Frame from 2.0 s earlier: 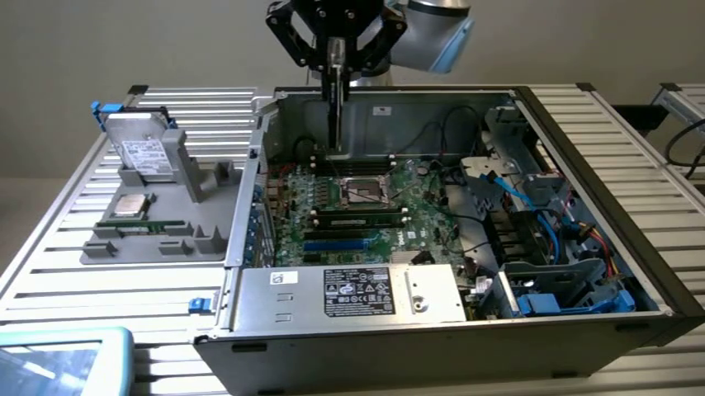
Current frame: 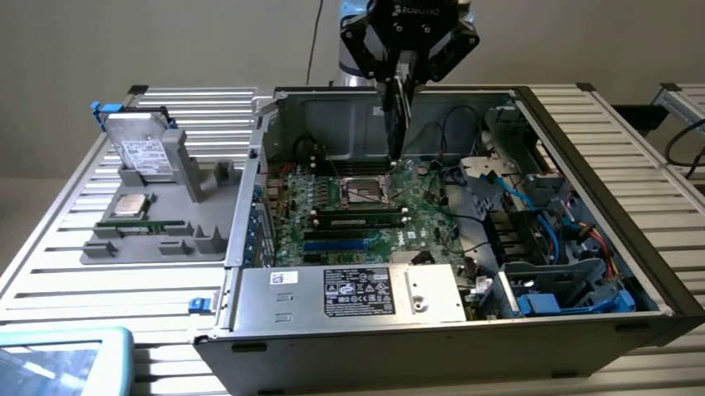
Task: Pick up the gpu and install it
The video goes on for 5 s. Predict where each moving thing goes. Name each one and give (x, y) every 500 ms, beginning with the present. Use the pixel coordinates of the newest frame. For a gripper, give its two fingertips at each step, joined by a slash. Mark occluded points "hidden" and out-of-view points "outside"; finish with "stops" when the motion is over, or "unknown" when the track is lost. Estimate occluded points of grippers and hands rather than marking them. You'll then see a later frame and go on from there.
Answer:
graphics card: (398, 109) (396, 109) (395, 108) (394, 108) (392, 107) (390, 107) (388, 106) (385, 106) (383, 106) stops

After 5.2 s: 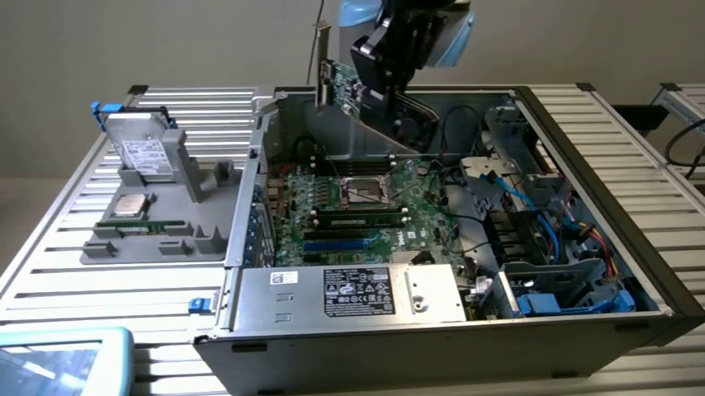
graphics card: (379, 107) (378, 107) (377, 108) (377, 109) (378, 110) (378, 111) (378, 112) (378, 113) (378, 114) (377, 115) (372, 120)
gripper: (387, 105)/(379, 111) (388, 105)/(381, 112) (389, 105)/(383, 113) (390, 106)/(386, 114) (391, 106)/(388, 115) (391, 107)/(390, 115) (392, 107)/(391, 116) (392, 107)/(393, 116) (392, 108)/(393, 117) (392, 110)/(393, 119) (389, 116)/(390, 125)

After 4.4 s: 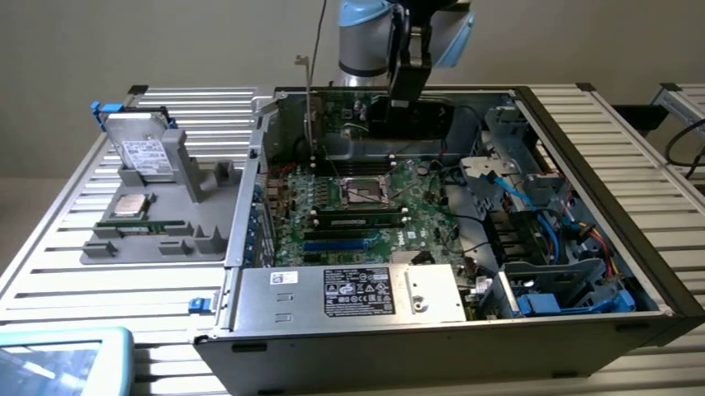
graphics card: (378, 114) (373, 119) (368, 124) (363, 129) (358, 134) (355, 140) (352, 146) (349, 152) (346, 156) (343, 159) (339, 162)
gripper: (392, 110)/(393, 118) (389, 115)/(391, 124) (383, 121)/(385, 130) (376, 125)/(379, 134) (371, 128)/(374, 136) (364, 133)/(366, 141) (363, 139)/(365, 147) (362, 145)/(364, 153) (359, 150)/(361, 158) (358, 150)/(360, 159) (353, 154)/(354, 163)

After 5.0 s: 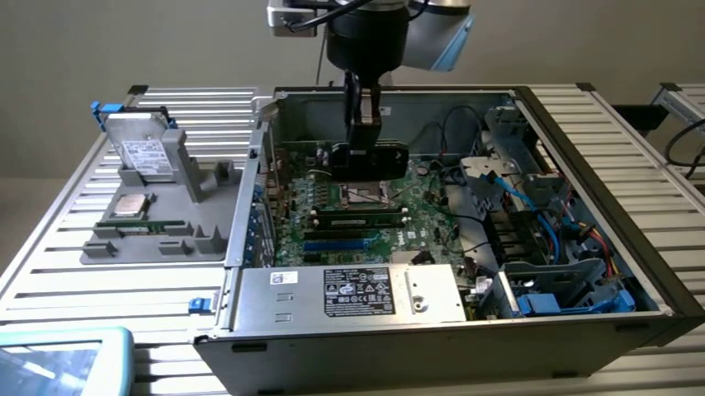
graphics card: (339, 162) (338, 170) (337, 180) (337, 187) (337, 192) (337, 198) (336, 204) (336, 209) (336, 213) stops
gripper: (353, 154)/(354, 163) (351, 161)/(352, 170) (351, 173)/(353, 183) (351, 180)/(352, 189) (351, 186)/(352, 195) (351, 191)/(352, 201) (350, 198)/(352, 207) (349, 203)/(350, 212) stops

